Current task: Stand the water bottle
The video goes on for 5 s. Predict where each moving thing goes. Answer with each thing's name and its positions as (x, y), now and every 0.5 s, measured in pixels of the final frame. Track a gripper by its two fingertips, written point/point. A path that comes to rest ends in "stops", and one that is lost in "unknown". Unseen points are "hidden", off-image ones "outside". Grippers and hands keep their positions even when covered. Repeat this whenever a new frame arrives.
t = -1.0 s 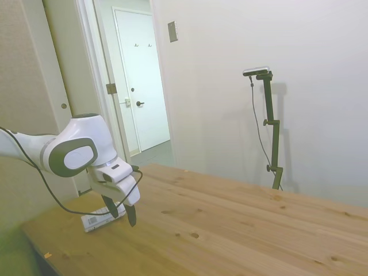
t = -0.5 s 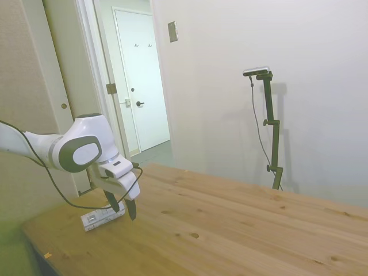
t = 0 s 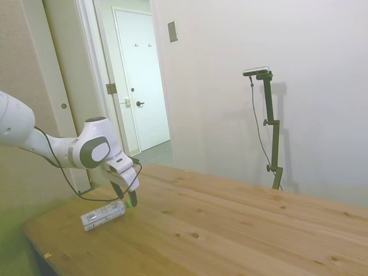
water bottle with green cap: (105, 215) (105, 215) (105, 215) (105, 215) (106, 215) (109, 214) (120, 203) (131, 193) (146, 184) (174, 179) (193, 179)
gripper: (135, 205)/(123, 198) (132, 202)/(122, 194) (134, 206)/(125, 198) (133, 209)/(124, 201) (132, 209)/(126, 203) (134, 208)/(131, 205) (135, 205)/(132, 203) (138, 178)/(135, 176) (156, 165)/(154, 163) (181, 155)/(178, 153) (201, 155)/(199, 154)

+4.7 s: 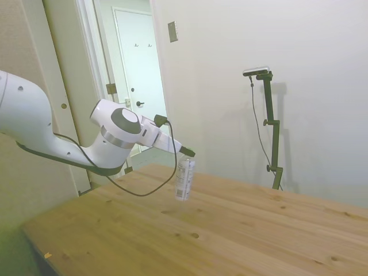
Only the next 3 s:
water bottle with green cap: (185, 177) (199, 181) (205, 184) (205, 187) (198, 189) stops
gripper: (191, 154)/(189, 152) (206, 158)/(203, 157) (212, 164)/(210, 162) (211, 166)/(208, 164) (212, 167)/(206, 164) (199, 166)/(190, 159) (153, 176)/(144, 169)

